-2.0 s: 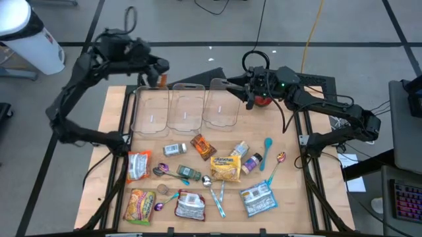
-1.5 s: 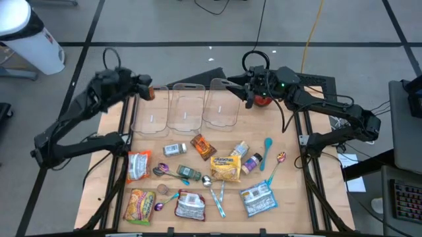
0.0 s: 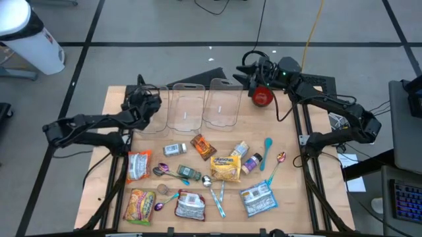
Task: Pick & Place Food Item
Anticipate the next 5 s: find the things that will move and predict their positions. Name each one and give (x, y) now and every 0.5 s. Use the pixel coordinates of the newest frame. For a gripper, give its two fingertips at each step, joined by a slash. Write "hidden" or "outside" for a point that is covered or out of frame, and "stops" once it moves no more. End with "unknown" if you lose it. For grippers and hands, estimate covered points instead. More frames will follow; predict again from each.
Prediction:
robot's left gripper: (138, 93)/(146, 91) (141, 92)/(149, 90) (141, 92)/(149, 89) (141, 92)/(150, 89) (141, 92)/(150, 89) (141, 92)/(152, 89) (143, 89)/(154, 87) (140, 84)/(152, 83) (138, 79)/(150, 80) (153, 82)/(160, 87) (165, 97)/(164, 104)
robot's right gripper: (233, 75)/(236, 68) (234, 76)/(237, 69) (234, 76)/(237, 70) (234, 76)/(237, 70) (234, 76)/(237, 70) (234, 76)/(237, 70) (234, 76)/(237, 70) (234, 76)/(237, 70) (234, 74)/(237, 67) (233, 72)/(235, 65) (223, 91)/(224, 84)

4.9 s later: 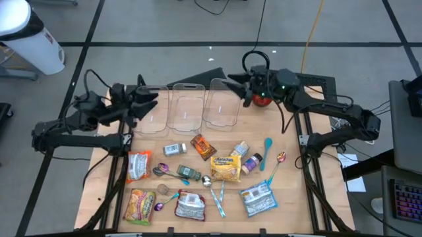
clear spice bottle with white cap: (175, 149) (175, 149) hidden hidden hidden hidden hidden hidden hidden hidden (188, 149)
robot's left gripper: (162, 95)/(161, 102) (185, 125)/(182, 133) (164, 142)/(166, 152) (164, 146)/(166, 158) (173, 141)/(178, 151) (173, 143)/(178, 153) (171, 144)/(175, 153) (173, 146)/(176, 155) (172, 149)/(176, 158) (172, 153)/(175, 160) (185, 151)/(188, 158)
robot's right gripper: (226, 84)/(227, 77) (218, 114)/(218, 106) (217, 117)/(218, 108) (218, 113)/(219, 103) (227, 99)/(226, 91) (230, 100)/(228, 92) (230, 100)/(228, 92) stops

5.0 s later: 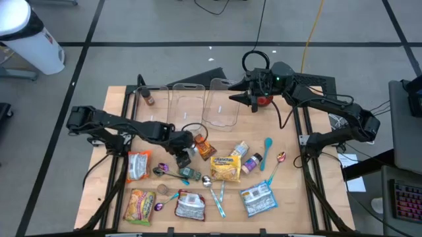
clear spice bottle with white cap: (188, 149) (206, 125) (212, 91) (217, 91) (222, 90) (226, 90) (230, 92) (232, 94) (231, 98) (231, 102) (228, 109)
robot's left gripper: (185, 151)/(188, 158) (202, 122)/(206, 130) (209, 89)/(213, 96) (215, 86)/(218, 94) (222, 90)/(225, 98) (224, 91)/(226, 99) (230, 93)/(232, 101) (231, 91)/(233, 99) (228, 83)/(232, 94) (223, 75)/(228, 87) (227, 82)/(232, 93)
robot's right gripper: (229, 97)/(228, 89) (233, 88)/(231, 80) (239, 96)/(234, 89) (233, 107)/(228, 98) (228, 107)/(224, 99) (225, 104)/(222, 95) (224, 103)/(221, 93) (223, 104)/(221, 97) (223, 108)/(221, 102) (225, 113)/(222, 107) (225, 120)/(222, 113)

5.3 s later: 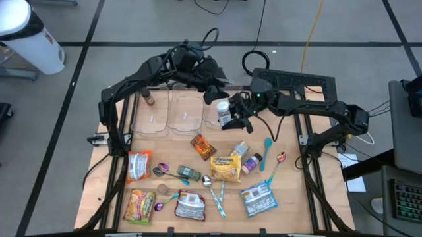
clear spice bottle with white cap: (224, 115) (223, 114) (222, 113) (221, 113) (218, 110) (206, 102) (184, 93) (156, 88) (157, 99) stops
robot's left gripper: (224, 87)/(229, 97) (220, 95)/(225, 105) (223, 101)/(227, 113) (222, 104)/(227, 114) (222, 104)/(225, 111) (216, 102)/(218, 109) (180, 84)/(184, 91) (152, 79)/(160, 83) (152, 95)/(161, 96) (152, 99)/(161, 99) (154, 95)/(162, 95)
robot's right gripper: (221, 127)/(218, 122) (218, 126)/(214, 120) (218, 125)/(215, 119) (219, 126)/(215, 120) (218, 125)/(215, 119) (218, 123)/(214, 113) (219, 106)/(217, 97) (220, 102)/(218, 94) (221, 108)/(220, 101) stops

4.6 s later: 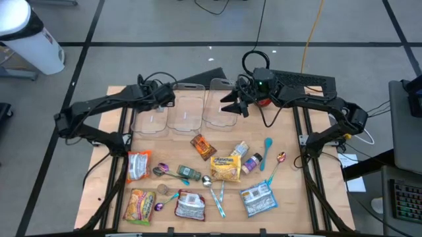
robot's left gripper: (153, 99)/(162, 99) (154, 95)/(162, 95) (153, 94)/(161, 94) (156, 95)/(164, 94) (156, 93)/(164, 92) (156, 92)/(163, 92) (155, 92)/(164, 92) (155, 90)/(164, 90) (162, 85)/(170, 85) (178, 71)/(178, 71) (190, 80)/(191, 79)
robot's right gripper: (221, 109)/(220, 102) (220, 107)/(220, 99) (219, 103)/(220, 96) (219, 102)/(220, 95) (219, 100)/(220, 93) (219, 100)/(220, 93) (219, 100)/(220, 93) (219, 100)/(220, 93) (219, 100)/(220, 93) (219, 100)/(220, 93) (218, 96)/(220, 91)

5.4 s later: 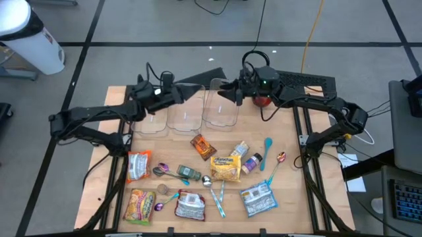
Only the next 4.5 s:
yellow Maruchan ramen packet: (226, 169) (226, 169) (226, 169) (226, 169) (226, 169) (226, 169) (226, 169) (225, 169) (223, 167) (226, 160)
robot's left gripper: (202, 85)/(202, 86) (200, 87)/(198, 90) (176, 98)/(173, 104) (170, 121)/(167, 128) (183, 138)/(183, 146) (190, 145)/(191, 153) (191, 142)/(192, 149) (191, 141)/(193, 148) (191, 141)/(193, 148) (196, 138)/(196, 145)
robot's right gripper: (218, 92)/(219, 87) (218, 92)/(219, 88) (222, 97)/(218, 91) (225, 131)/(226, 116) (232, 146)/(236, 134) (241, 161)/(247, 155) (241, 163)/(247, 159) (232, 168)/(236, 163) (229, 165)/(230, 164) (226, 159)/(226, 159)

